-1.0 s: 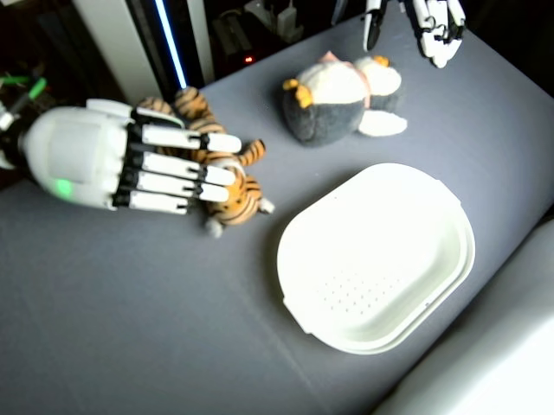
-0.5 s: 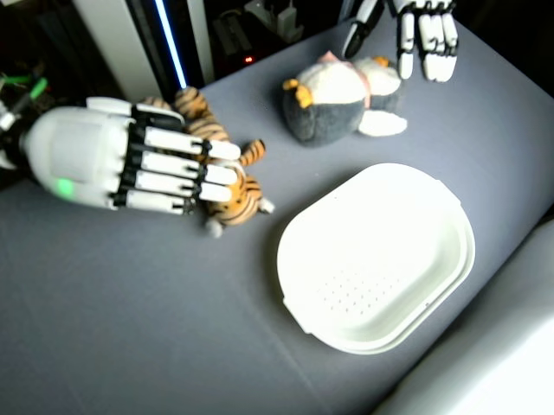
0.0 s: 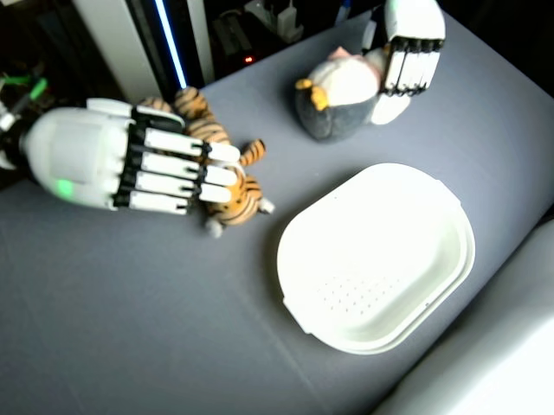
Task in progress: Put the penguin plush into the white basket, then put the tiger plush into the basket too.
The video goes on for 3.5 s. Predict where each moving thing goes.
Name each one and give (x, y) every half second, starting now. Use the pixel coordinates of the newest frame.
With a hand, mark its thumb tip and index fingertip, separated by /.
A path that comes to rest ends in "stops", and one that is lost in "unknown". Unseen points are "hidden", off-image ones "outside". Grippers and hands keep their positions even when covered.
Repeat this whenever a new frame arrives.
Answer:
penguin plush: (352, 93) (421, 111) (427, 167) (441, 192) stops
striped tiger plush: (212, 163) (212, 163) (212, 163) (212, 163) (213, 164) (212, 176) (244, 213) (315, 258)
left robot hand: (183, 123)/(240, 155) (187, 130)/(243, 161) (184, 115)/(247, 129) (179, 102)/(247, 96) (181, 114)/(242, 117) (192, 126)/(243, 139) (233, 142)/(295, 145) (321, 190)/(377, 195)
right robot hand: (364, 53)/(386, 93) (428, 59)/(474, 97) (412, 111)/(467, 148) (389, 109)/(463, 133) (375, 71)/(448, 76) (376, 64)/(448, 65) (377, 65)/(442, 66) (383, 73)/(444, 67)

